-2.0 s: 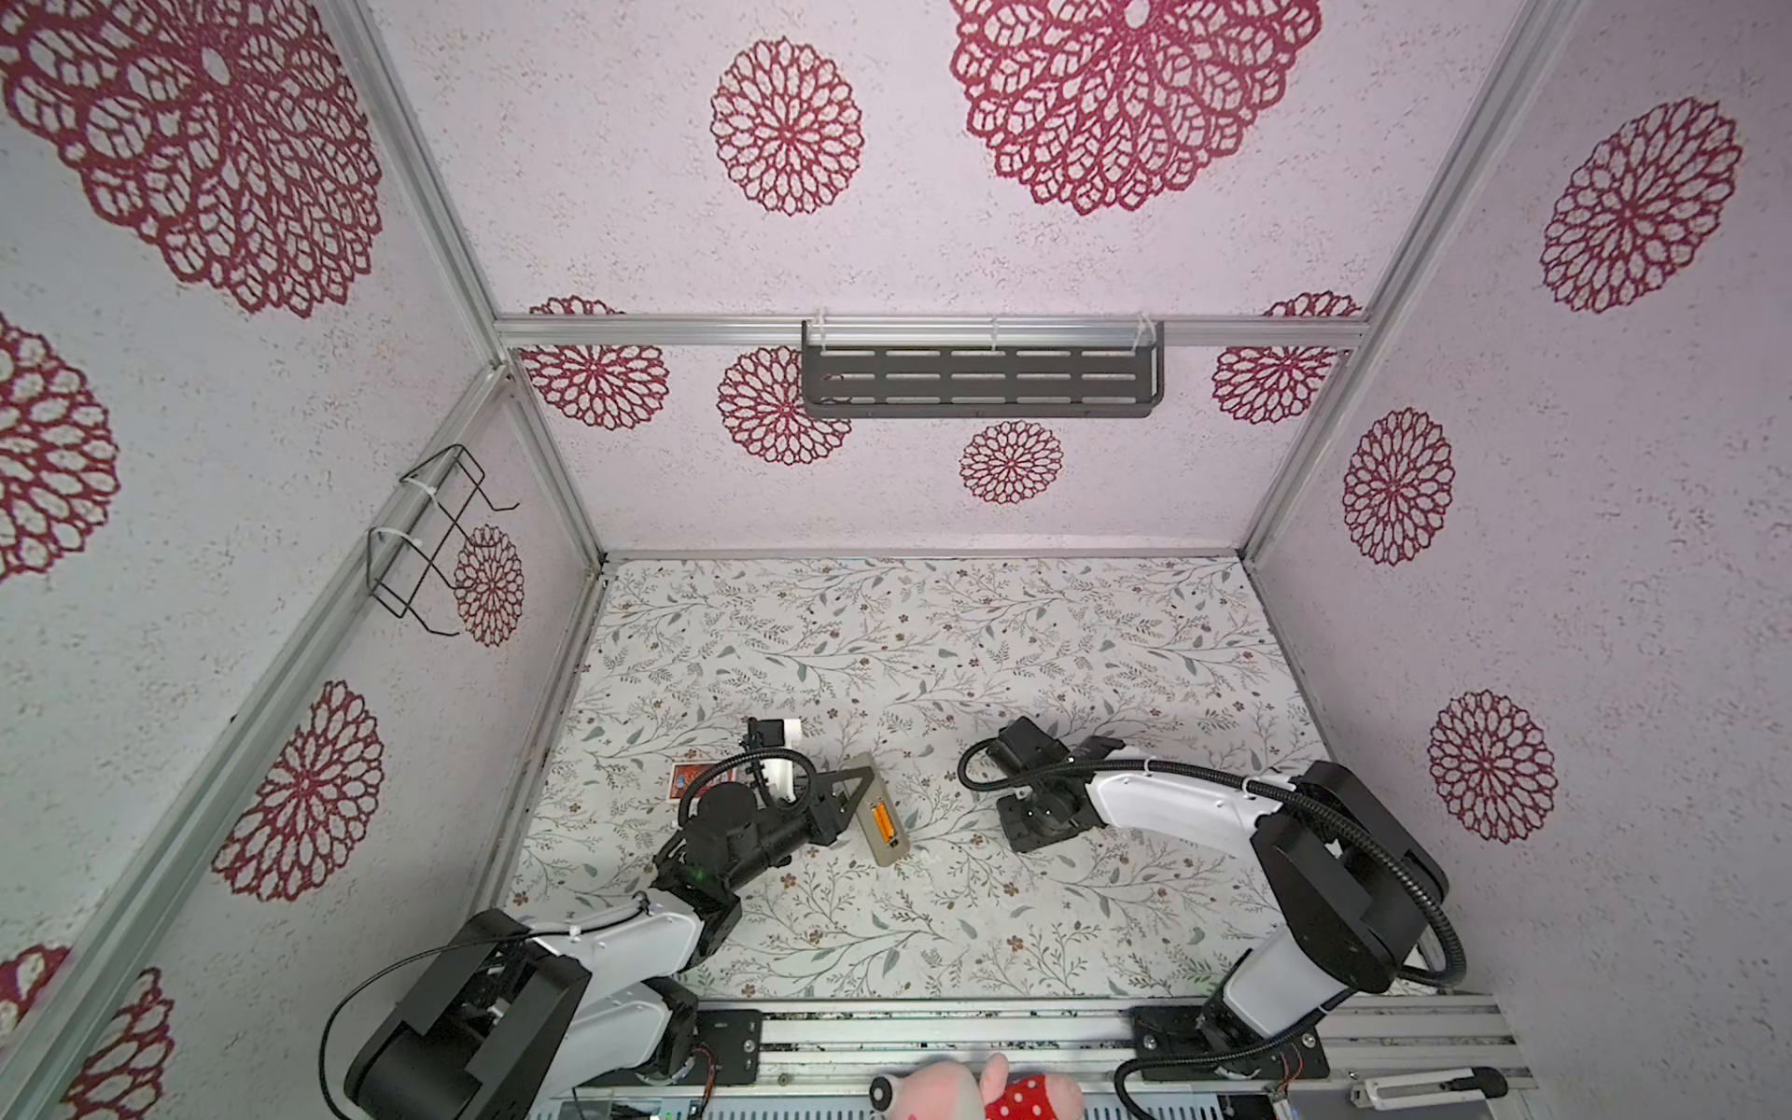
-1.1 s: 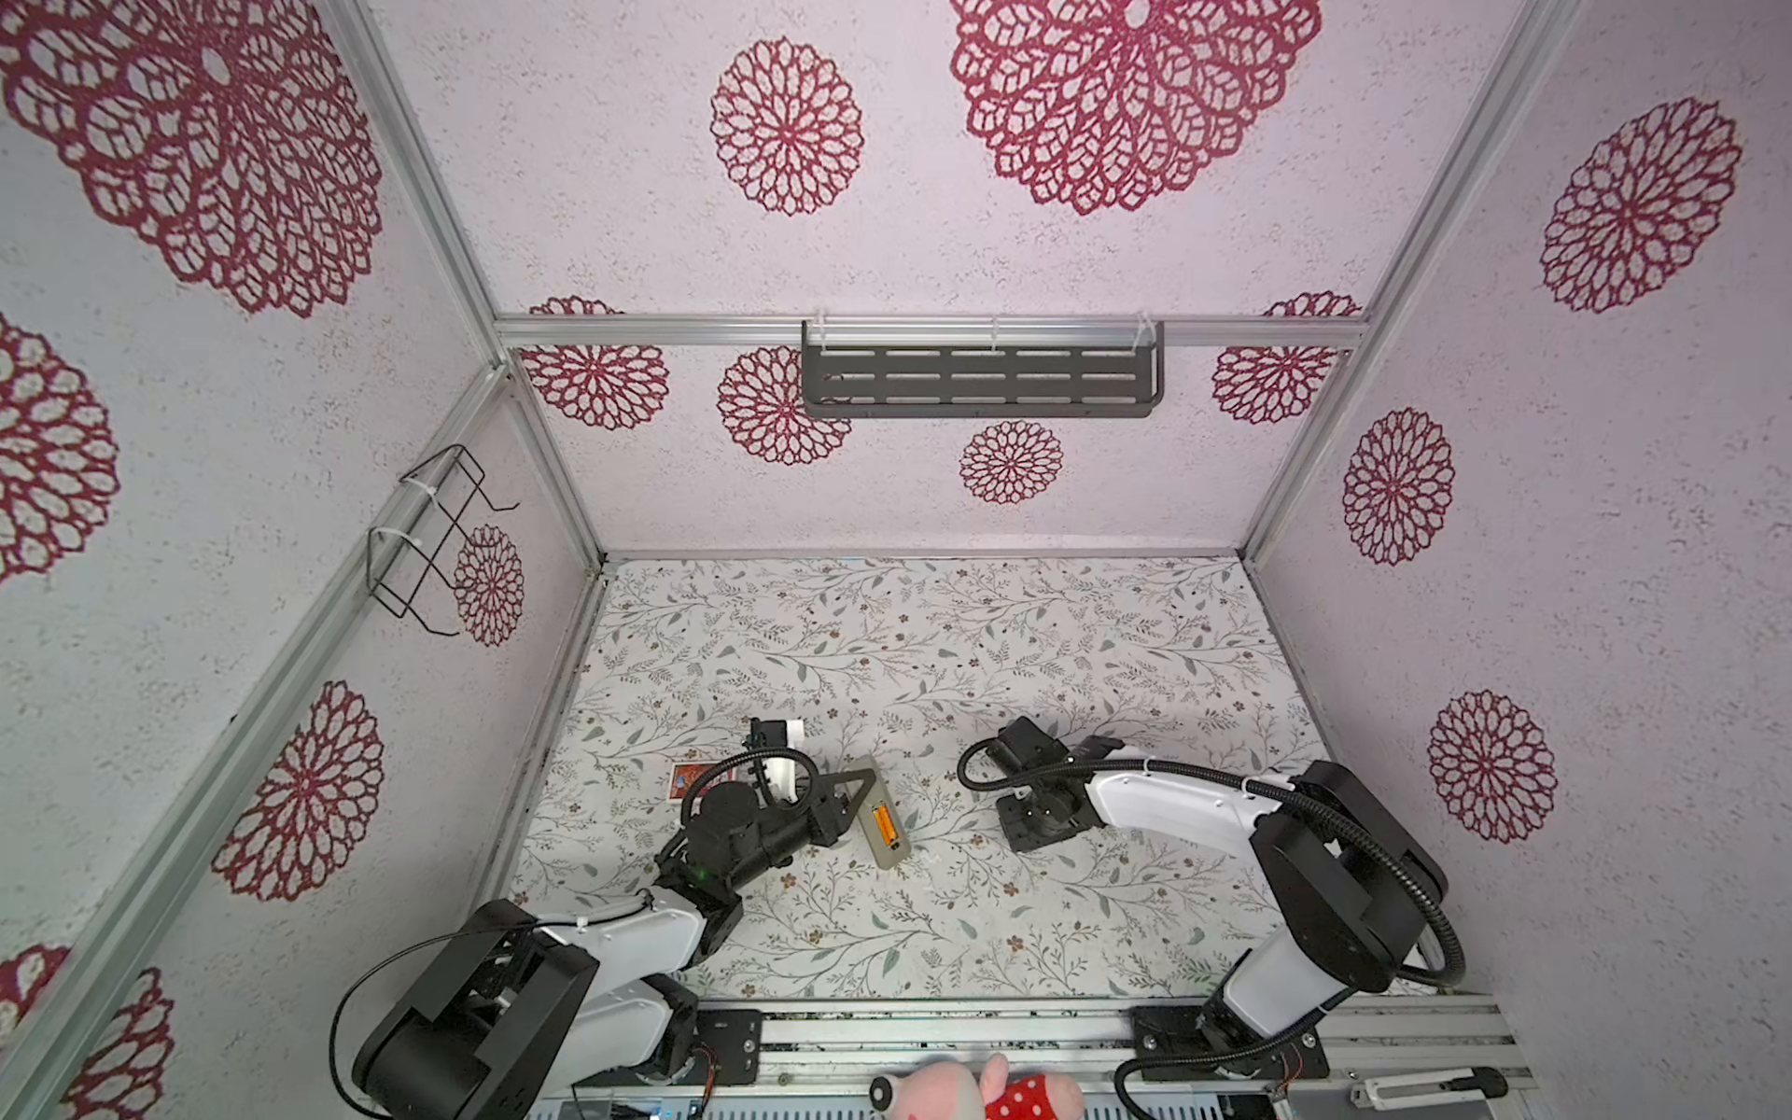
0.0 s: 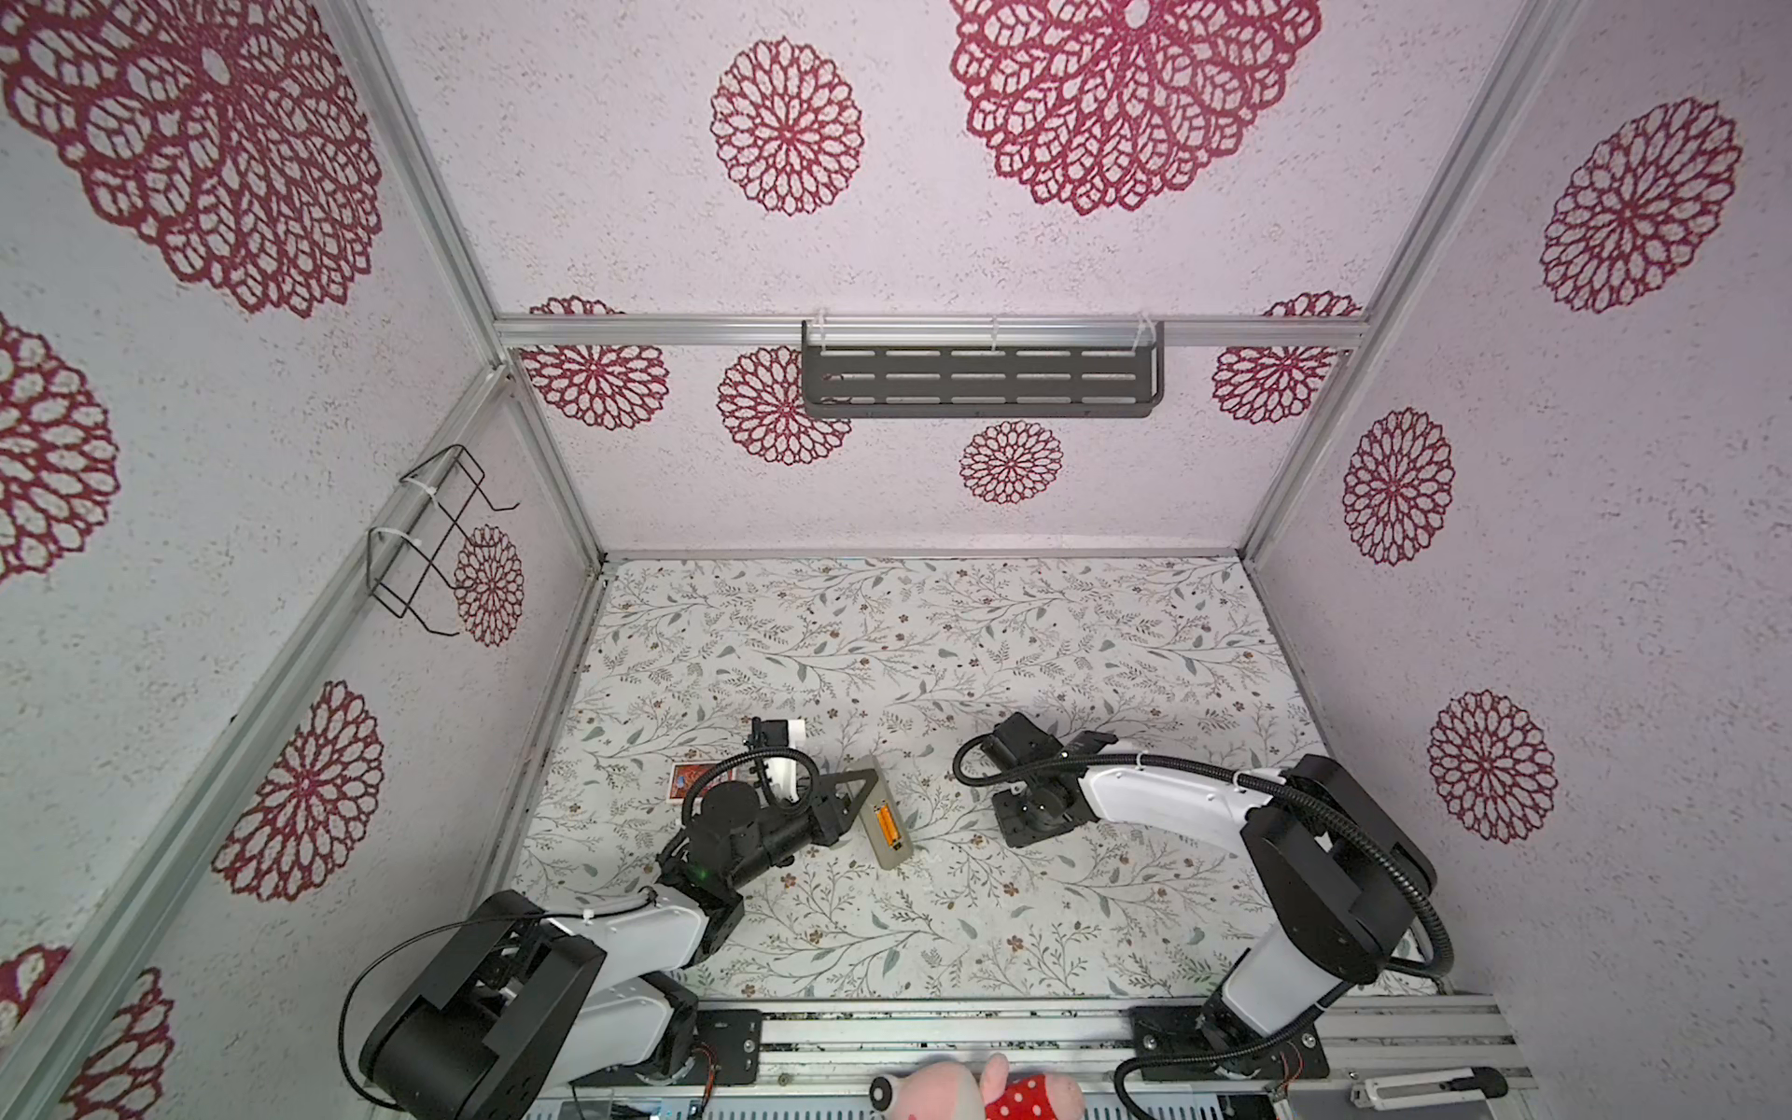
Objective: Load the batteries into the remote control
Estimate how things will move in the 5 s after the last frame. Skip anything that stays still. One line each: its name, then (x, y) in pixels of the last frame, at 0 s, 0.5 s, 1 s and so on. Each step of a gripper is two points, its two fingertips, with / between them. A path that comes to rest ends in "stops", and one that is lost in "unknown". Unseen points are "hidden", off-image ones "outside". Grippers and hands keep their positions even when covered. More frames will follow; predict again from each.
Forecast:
robot's right gripper: (1012, 828)/(1034, 822) (1013, 824)/(1032, 818) (1028, 818)/(1030, 818) (987, 824)/(989, 823) (948, 850)/(949, 849) (946, 856)/(948, 855) (943, 852)/(958, 841) (945, 856)/(975, 833) (946, 864)/(972, 843) stops

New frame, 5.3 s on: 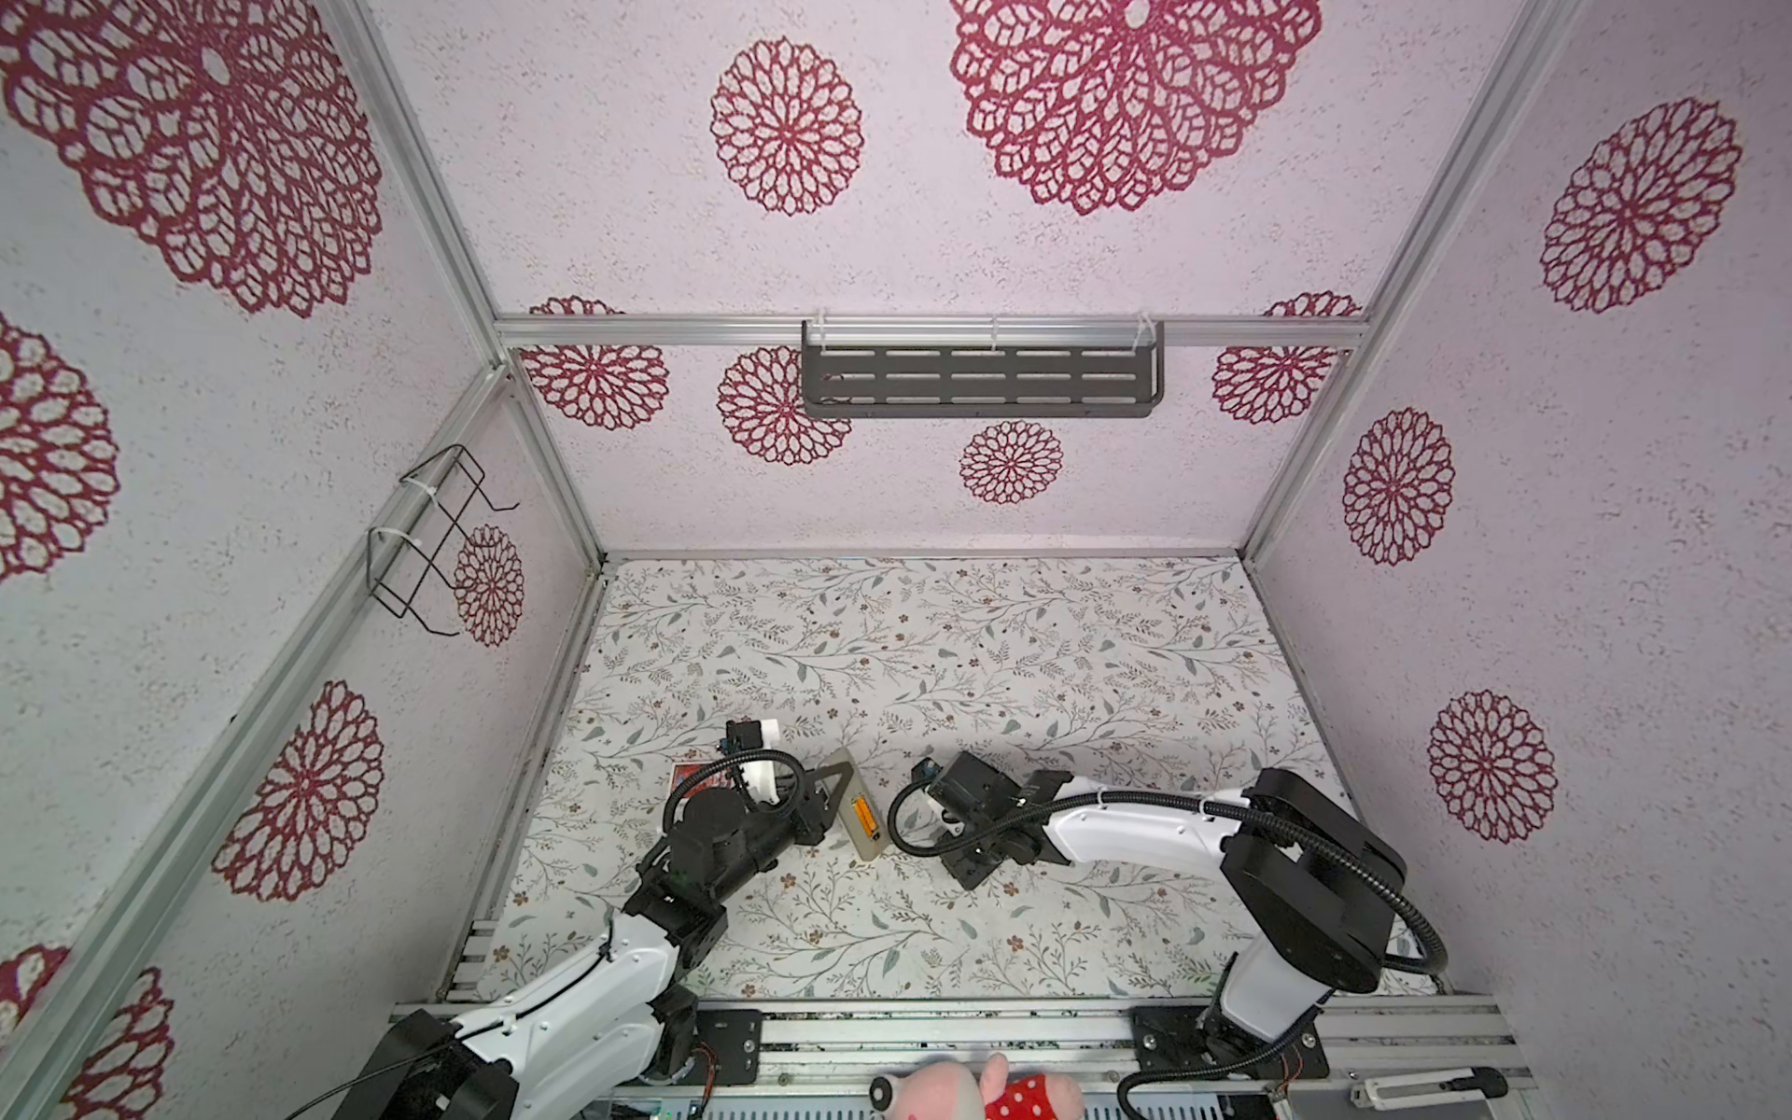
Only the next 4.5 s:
robot's right gripper: (949, 860)/(962, 848) (940, 834)/(952, 822) (907, 815)/(920, 802) (879, 807)/(892, 795) (871, 806)/(884, 794) (868, 812)/(880, 800) stops

